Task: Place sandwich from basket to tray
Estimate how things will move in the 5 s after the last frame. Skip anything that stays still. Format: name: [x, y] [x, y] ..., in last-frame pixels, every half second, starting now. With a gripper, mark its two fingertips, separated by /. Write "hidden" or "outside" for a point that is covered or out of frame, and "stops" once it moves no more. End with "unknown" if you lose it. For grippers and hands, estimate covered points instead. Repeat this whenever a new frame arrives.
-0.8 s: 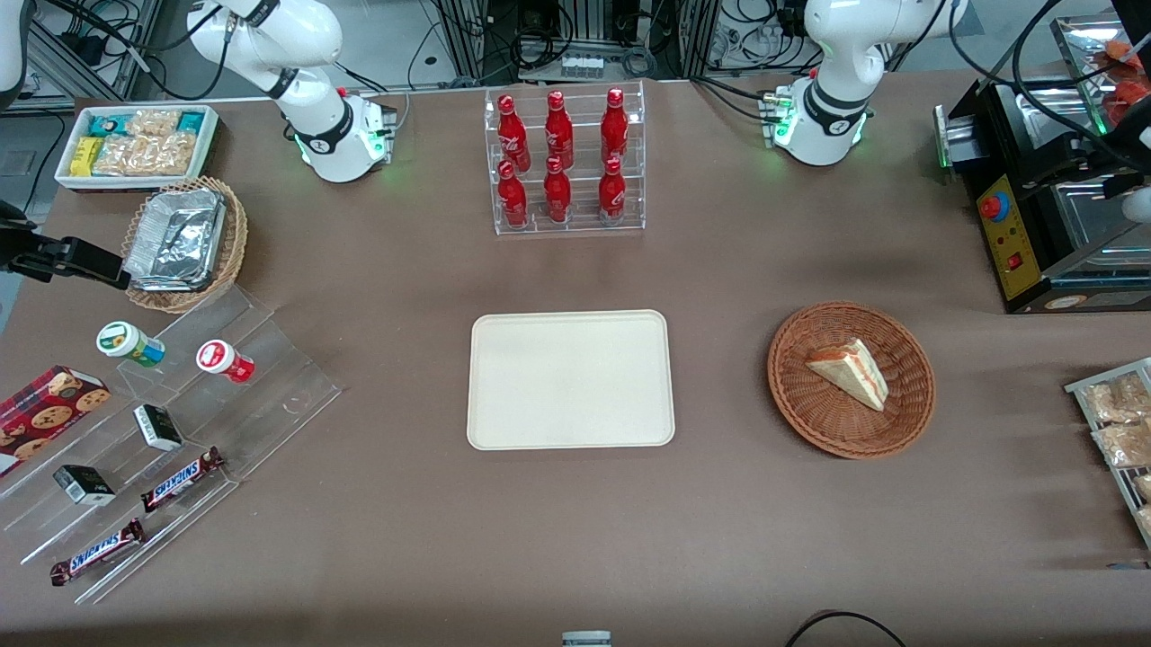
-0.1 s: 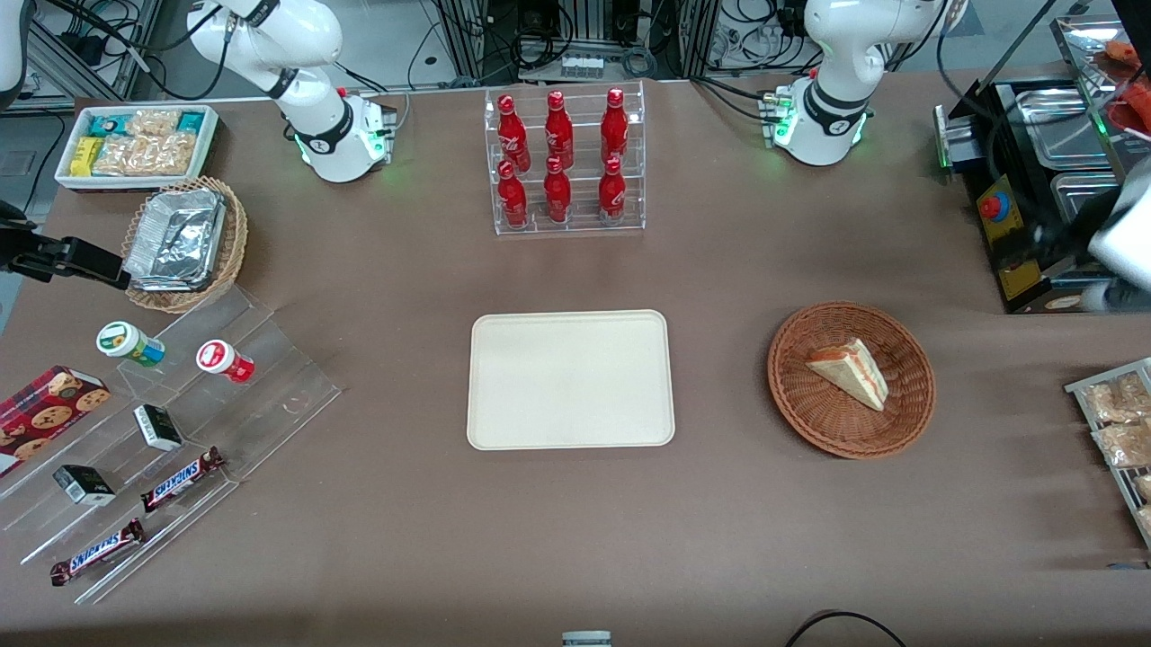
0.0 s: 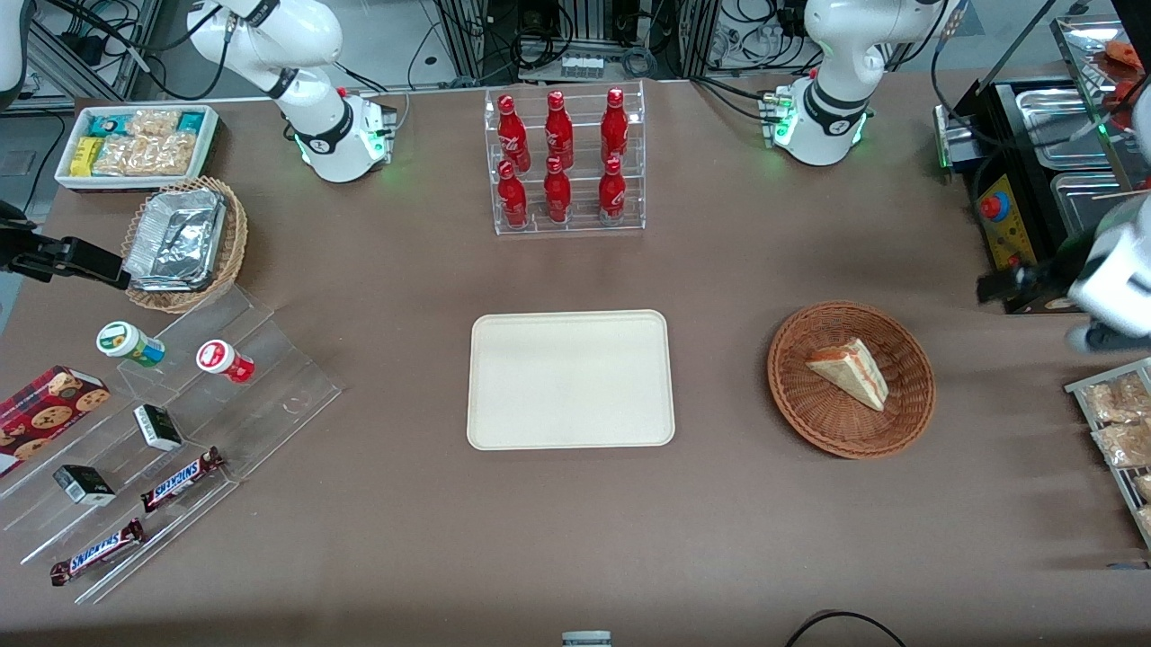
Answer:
triangular sandwich: [851, 372] [851, 372] [851, 372] [851, 372] [851, 372] [851, 372] [854, 368] [836, 341] [728, 341] [619, 341] [583, 346]
gripper: [981, 299]/[1053, 290] [929, 361]/[974, 328] [865, 373]/[895, 335] [852, 370]/[878, 332] [845, 375]/[870, 337] [845, 373]/[859, 349] [854, 361]/[861, 350] [835, 326]/[843, 318] [703, 309]/[711, 305] [603, 312]/[612, 311] [566, 320]/[573, 319]

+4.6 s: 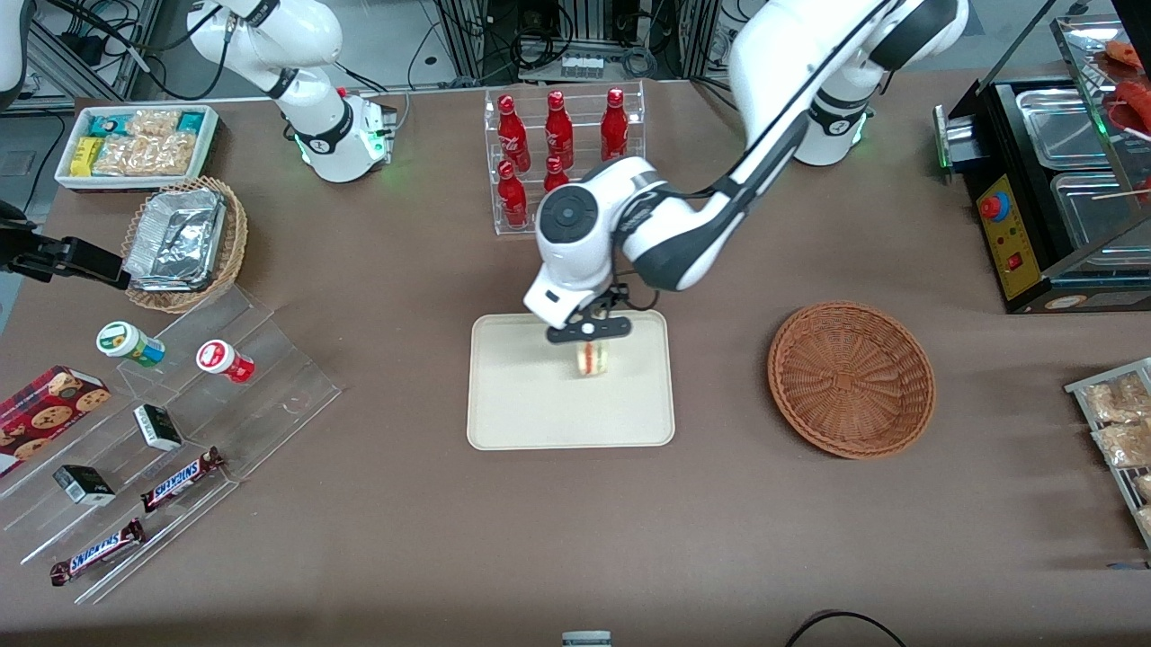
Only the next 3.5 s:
triangular sandwich: [590, 341] [580, 348] [570, 354] stops
gripper: [586, 316]/[594, 315] [566, 324]/[574, 324] [564, 338]/[571, 337] [554, 343]/[578, 341] [552, 344]/[603, 337] [655, 312]/[717, 290] [812, 283]/[883, 264] [956, 281]/[1032, 271]

